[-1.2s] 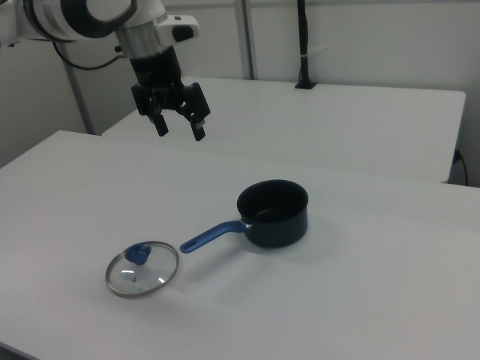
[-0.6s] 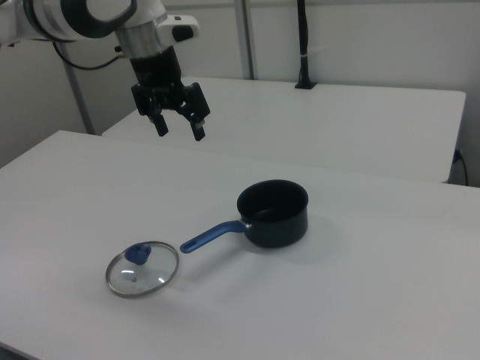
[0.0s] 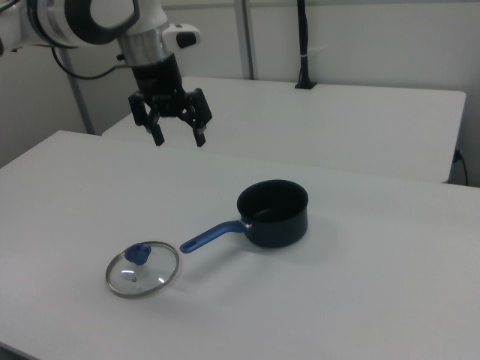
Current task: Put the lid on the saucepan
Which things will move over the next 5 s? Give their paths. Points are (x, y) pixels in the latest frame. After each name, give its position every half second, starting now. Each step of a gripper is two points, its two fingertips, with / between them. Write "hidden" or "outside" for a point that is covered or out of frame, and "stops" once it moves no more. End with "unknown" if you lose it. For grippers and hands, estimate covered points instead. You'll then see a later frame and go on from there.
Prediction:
glass lid with blue knob: (142, 268) (142, 268) (142, 268) (142, 268) (139, 247) (136, 222) (132, 196) (219, 170) (254, 176) (267, 189) (269, 196)
robot gripper: (160, 144)/(201, 145) (118, 198)/(159, 199) (114, 222)/(151, 226) (118, 241)/(150, 249) (119, 226)/(147, 233) (118, 203)/(144, 209) (118, 181)/(141, 184) (205, 155)/(226, 161) (240, 162)/(260, 169) (253, 173)/(272, 181) (254, 176)/(274, 182)

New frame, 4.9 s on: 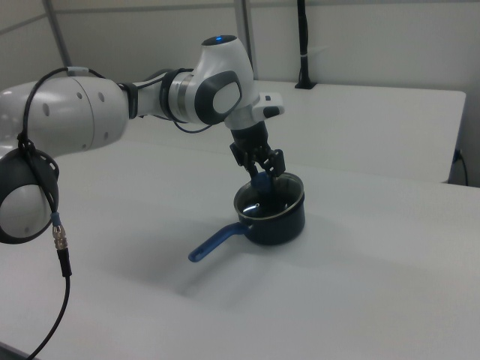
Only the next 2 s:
robot gripper: (254, 178)/(273, 184) (254, 169)/(277, 177) (241, 159)/(268, 170) (204, 149)/(234, 158) (167, 140)/(200, 147)

